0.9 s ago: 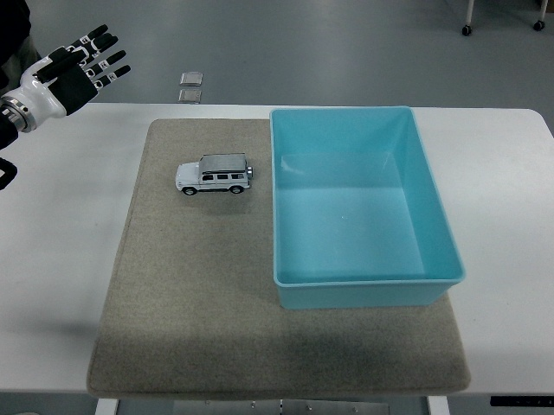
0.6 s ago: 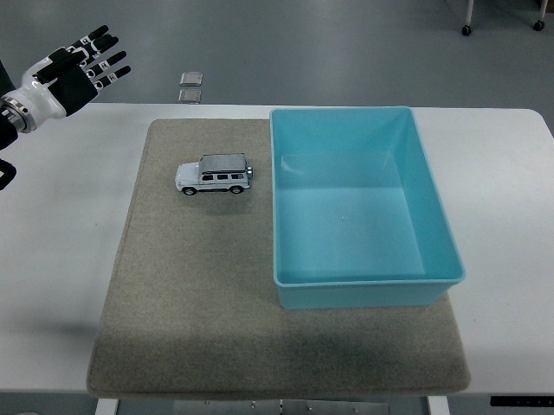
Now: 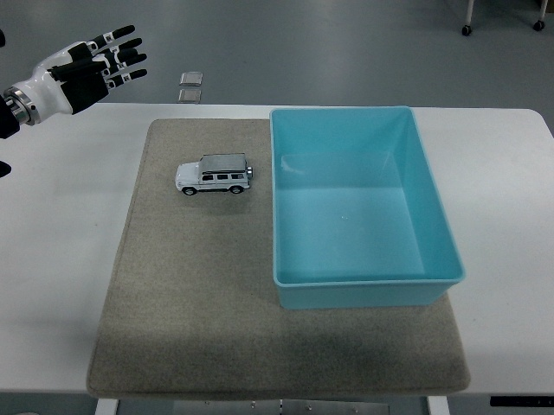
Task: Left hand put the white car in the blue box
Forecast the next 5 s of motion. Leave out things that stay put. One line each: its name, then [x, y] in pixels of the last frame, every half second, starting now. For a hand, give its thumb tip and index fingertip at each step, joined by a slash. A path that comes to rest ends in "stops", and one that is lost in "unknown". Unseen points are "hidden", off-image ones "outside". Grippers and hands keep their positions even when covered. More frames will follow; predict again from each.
white toy car: [215, 175] [215, 175] [215, 175] [215, 175] [213, 175] [209, 166] [218, 111] [300, 142] [332, 177] [345, 204] [347, 211]
left robot hand: [105, 65]/[133, 29] [172, 155]/[184, 93] [208, 181]/[226, 121] [213, 198]/[241, 139] [213, 192]/[234, 153] [210, 178]/[229, 146] [216, 127]/[240, 90] [296, 156]/[327, 121] [329, 191]/[358, 158] [337, 207]/[377, 160] [324, 138]/[353, 63]

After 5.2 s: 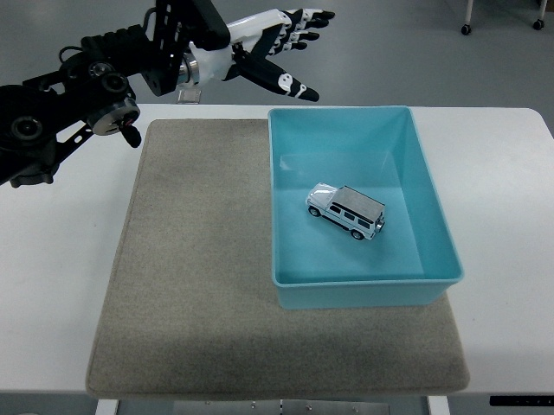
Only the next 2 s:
left robot hand: [317, 98]/[333, 15] [193, 18]/[194, 3] [94, 49]/[128, 15] [93, 62]/[132, 32] [96, 63]/[134, 33]

